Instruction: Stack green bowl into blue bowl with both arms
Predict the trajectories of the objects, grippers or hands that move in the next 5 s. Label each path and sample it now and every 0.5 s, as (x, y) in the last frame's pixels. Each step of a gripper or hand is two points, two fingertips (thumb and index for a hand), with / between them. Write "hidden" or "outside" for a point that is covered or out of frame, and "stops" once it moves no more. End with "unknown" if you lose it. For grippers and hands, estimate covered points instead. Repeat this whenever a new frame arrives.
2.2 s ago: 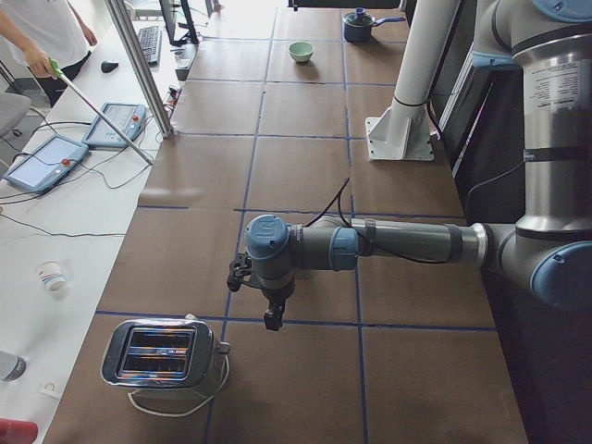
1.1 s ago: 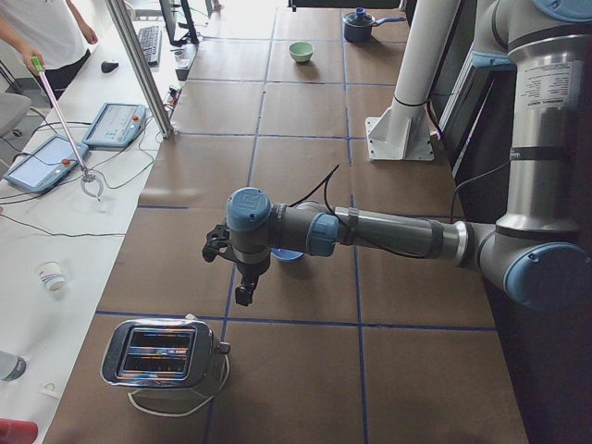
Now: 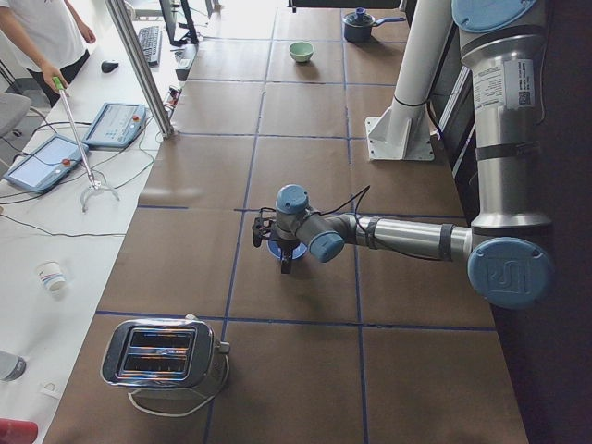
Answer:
blue bowl: (287, 248) (287, 246) (281, 226) (262, 170) (276, 142) (287, 125) (288, 126) stops
hand on the left: (67, 85)/(58, 92) (56, 86)/(50, 92) (56, 81)/(51, 87) (75, 65)/(70, 70) (36, 84)/(32, 89) (9, 97)/(5, 102) (12, 95)/(7, 101) (14, 94)/(9, 100) stops
robot's left gripper: (286, 271)/(287, 247) (289, 270)/(289, 253) (287, 248)/(287, 246) (269, 182)/(268, 181) (283, 140)/(283, 139) (291, 137)/(291, 136) (292, 142)/(292, 141) (281, 152)/(280, 137) (242, 207)/(250, 186) (250, 302)/(261, 272) (271, 328)/(279, 296)
robot's right gripper: (292, 14)/(291, 7) (292, 15)/(291, 8) (292, 15)/(291, 8) (292, 15)/(291, 8) (292, 15)/(291, 8) (292, 15)/(291, 8) (292, 15)/(291, 8) (289, 14)/(288, 7) (288, 17)/(287, 10) (288, 18)/(287, 11) (288, 31)/(288, 24)

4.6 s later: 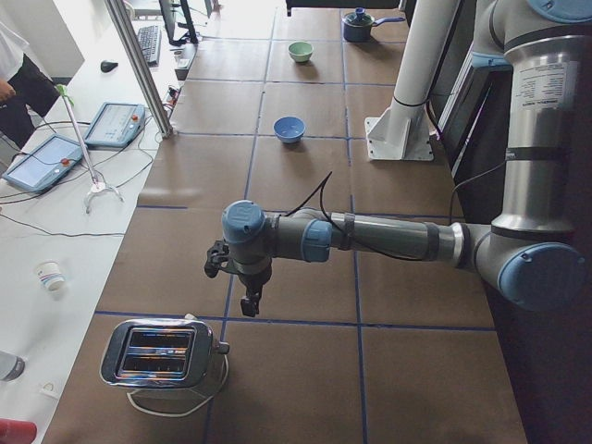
green bowl: (301, 52) (301, 52) (301, 52) (298, 53) (294, 54) (287, 74) (283, 96) (287, 107) (290, 117) (291, 123) (290, 124)
hand on the left: (15, 92)/(8, 99) (16, 92)/(10, 99) (15, 95)/(9, 101) (12, 92)/(7, 99) (9, 88)/(5, 96) outside outside outside outside (23, 96)/(28, 100) (12, 48)/(21, 49)
hand on the right: outside outside outside outside (2, 60)/(5, 57) outside outside outside outside (33, 106)/(39, 112) (52, 96)/(57, 101)
robot's left gripper: (255, 309)/(265, 279) (271, 329)/(279, 296) stops
robot's right gripper: (288, 18)/(287, 11) (289, 33)/(289, 26) (293, 48)/(293, 41) (297, 50)/(297, 47) (294, 50)/(294, 50) (281, 63)/(281, 62) (286, 91)/(286, 90) (293, 108)/(293, 108) (295, 114)/(295, 113) (295, 116)/(295, 116) (286, 116)/(291, 110)

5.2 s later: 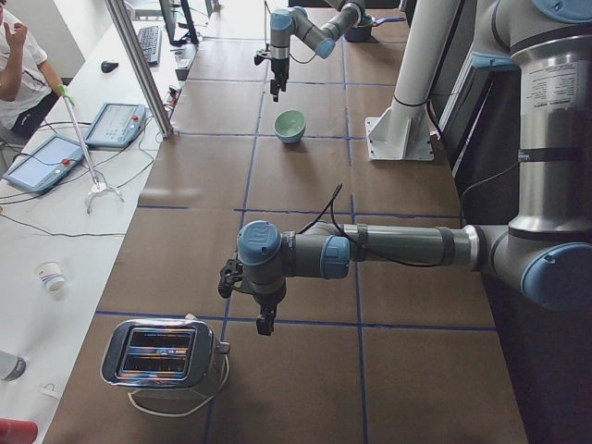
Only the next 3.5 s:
hand on the left: (6, 25)/(18, 24) (25, 28)/(36, 28) (42, 32)/(54, 32) (47, 33)/(59, 33) (52, 34)/(63, 35) stops
robot's right gripper: (277, 105)/(284, 96) (261, 65)/(263, 55) (273, 31)/(271, 22) (293, 17)/(289, 10) stops

